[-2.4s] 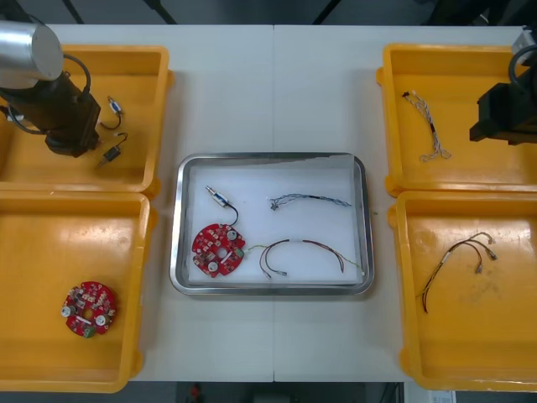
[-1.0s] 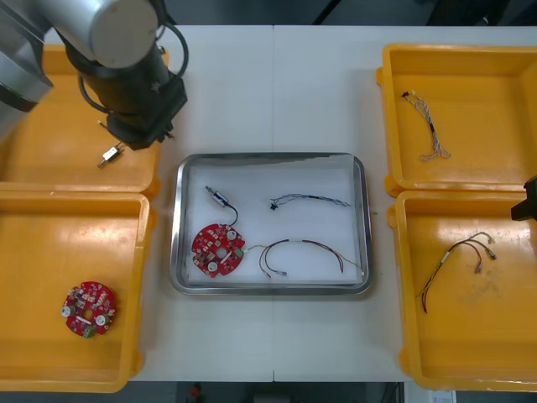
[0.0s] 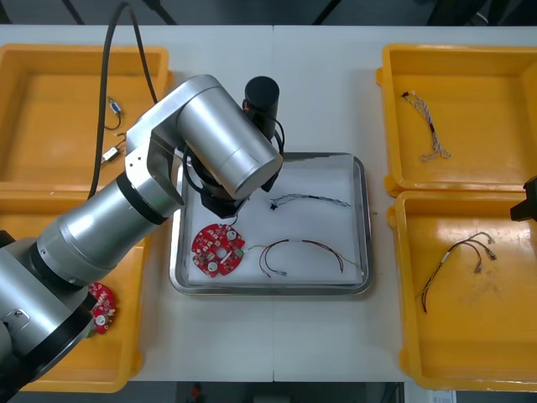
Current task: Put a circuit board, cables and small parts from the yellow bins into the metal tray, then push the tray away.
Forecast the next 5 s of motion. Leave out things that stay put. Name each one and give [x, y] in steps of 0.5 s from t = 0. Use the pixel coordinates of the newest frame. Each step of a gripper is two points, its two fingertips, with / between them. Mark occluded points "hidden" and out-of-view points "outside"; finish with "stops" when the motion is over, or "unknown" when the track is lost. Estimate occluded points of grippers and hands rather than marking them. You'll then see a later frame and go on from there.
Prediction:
left gripper: [235, 199]/[241, 191] [238, 206]/[246, 196] [235, 209]/[247, 195] [226, 195]/[241, 179] [215, 177]/[233, 160] [109, 171]/[142, 154] [55, 182]/[86, 168] [34, 204]/[53, 197] [30, 212]/[46, 205] [29, 212]/[46, 205] [24, 212]/[42, 204]
right gripper: [514, 216]/[535, 220] [514, 216]/[535, 220] [514, 216]/[535, 220] [516, 217]/[535, 221] [519, 218]/[535, 222] [494, 213]/[518, 219] [440, 221]/[463, 231] [368, 238]/[384, 254] [304, 262]/[308, 284] [279, 273]/[280, 297] [274, 278]/[274, 301]

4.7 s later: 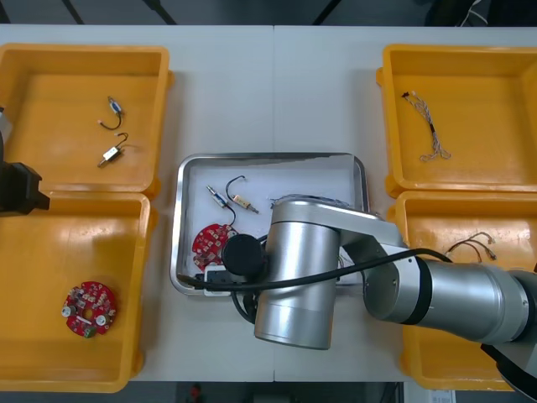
small brass solenoid with wire: [241, 199] [241, 199] [242, 201] [242, 182] [244, 157] [248, 123] [252, 88] [253, 61] [254, 53] stops
metal tray: [272, 224] [272, 224] [272, 227] [272, 207] [274, 181] [277, 144] [280, 106] [282, 78] [281, 70] stops
round red circuit board: [218, 250] [218, 250] [218, 253] [219, 232] [221, 204] [227, 166] [232, 128] [236, 100] [235, 91] stops
small silver solenoid with wire: [222, 202] [222, 202] [222, 205] [222, 186] [224, 161] [229, 126] [234, 92] [236, 65] [236, 56] stops
black and white twisted cable: [307, 201] [307, 201] [308, 203] [308, 184] [308, 159] [310, 124] [311, 89] [311, 61] [311, 55] stops
multicolored branched cable: [302, 254] [302, 254] [302, 256] [302, 235] [302, 222] hidden hidden hidden [306, 94] hidden hidden
right gripper: [274, 275]/[274, 300] [274, 280]/[274, 302] [270, 290]/[270, 297] [270, 268]/[270, 275] [272, 238]/[271, 245] [275, 197]/[274, 204] [279, 157]/[277, 163] [284, 124]/[282, 131] [285, 114]/[283, 123] [285, 112]/[280, 130] [303, 119]/[299, 140]

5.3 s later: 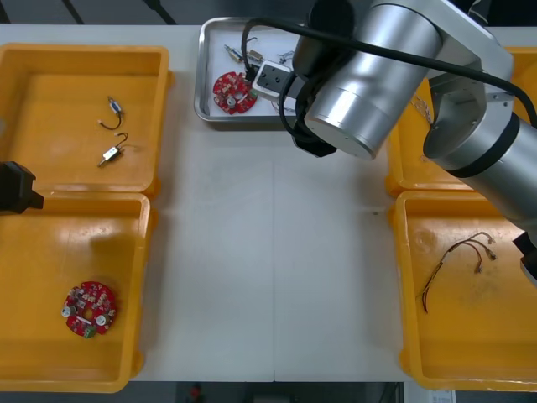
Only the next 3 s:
right gripper: [314, 123]/[310, 145] [378, 136]/[388, 157] [446, 170]/[467, 182] [501, 196]/[524, 203] [521, 215]/[535, 220] [524, 220]/[535, 224] [523, 221]/[535, 225]

